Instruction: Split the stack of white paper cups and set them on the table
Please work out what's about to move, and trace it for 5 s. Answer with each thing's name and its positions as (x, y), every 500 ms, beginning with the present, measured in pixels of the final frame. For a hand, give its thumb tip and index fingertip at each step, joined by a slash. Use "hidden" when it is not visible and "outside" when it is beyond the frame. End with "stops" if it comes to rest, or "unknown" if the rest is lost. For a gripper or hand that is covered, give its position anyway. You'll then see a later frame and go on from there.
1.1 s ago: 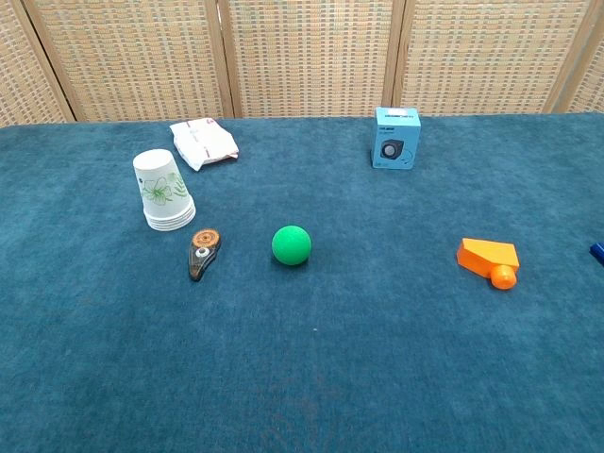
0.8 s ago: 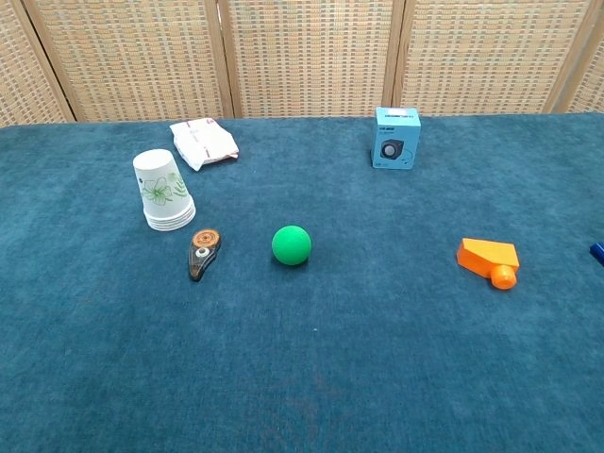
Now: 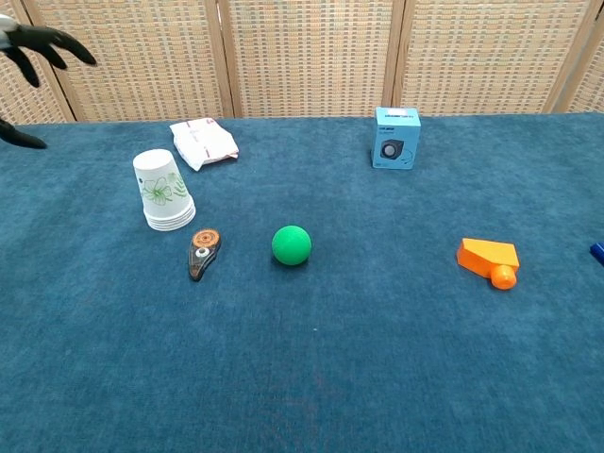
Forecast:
white paper cup with green flower print: (163, 186) (163, 186) (163, 186) (166, 184) (161, 185) (162, 185) (160, 168) (173, 100) (254, 57) (330, 72) (348, 96)
stack of white paper cups with blue print: (166, 194) (166, 194) (166, 194) (168, 193) (164, 194) (165, 193) (165, 176) (184, 108) (271, 60) (349, 75) (368, 99)
left robot hand: (45, 146)/(95, 63) (112, 179)/(151, 124) (133, 189)/(166, 143) (147, 187)/(173, 147) (143, 176)/(163, 137) (151, 188)/(172, 149) (152, 172)/(164, 133) (162, 100)/(155, 65) (234, 51)/(218, 34) (310, 65)/(293, 56) (331, 88)/(314, 81)
right robot hand: outside outside outside outside outside outside outside outside outside (527, 91)/(482, 10) (481, 104)/(438, 34)

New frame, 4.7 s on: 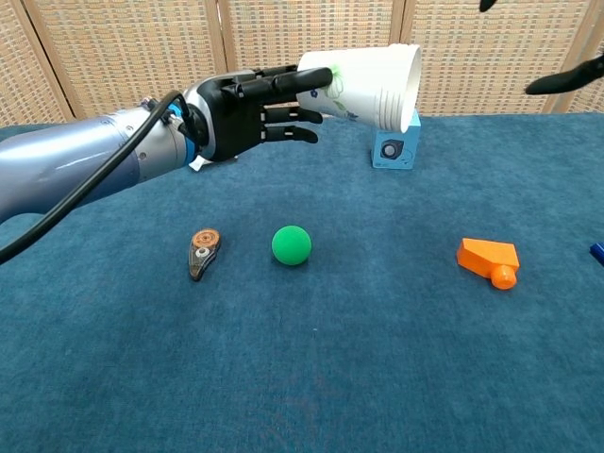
white paper cup with green flower print: (349, 84) (348, 104) (348, 117) (349, 120) (350, 121) (350, 122) (347, 120) (298, 106) (185, 122) (120, 162) (112, 194)
stack of white paper cups with blue print: (369, 87) (368, 107) (368, 120) (368, 120) (369, 117) (370, 117) (372, 116) (411, 108) (502, 145) (532, 186) (512, 207)
left robot hand: (331, 76)/(313, 69) (331, 95)/(315, 88) (332, 109)/(316, 101) (334, 115)/(318, 107) (336, 118)/(319, 110) (336, 121)/(319, 112) (332, 118)/(315, 111) (279, 104)/(263, 95) (170, 122)/(164, 97) (102, 161)/(112, 107) (90, 191)/(110, 115)
right robot hand: (527, 91)/(482, 10) (450, 113)/(408, 49) (408, 115)/(378, 73) (398, 106)/(377, 85) (396, 100)/(376, 88) (395, 100)/(376, 89) (398, 102)/(383, 91) (445, 84)/(430, 71) (526, 122)/(511, 116) (552, 150)/(500, 109) (536, 153)/(444, 69)

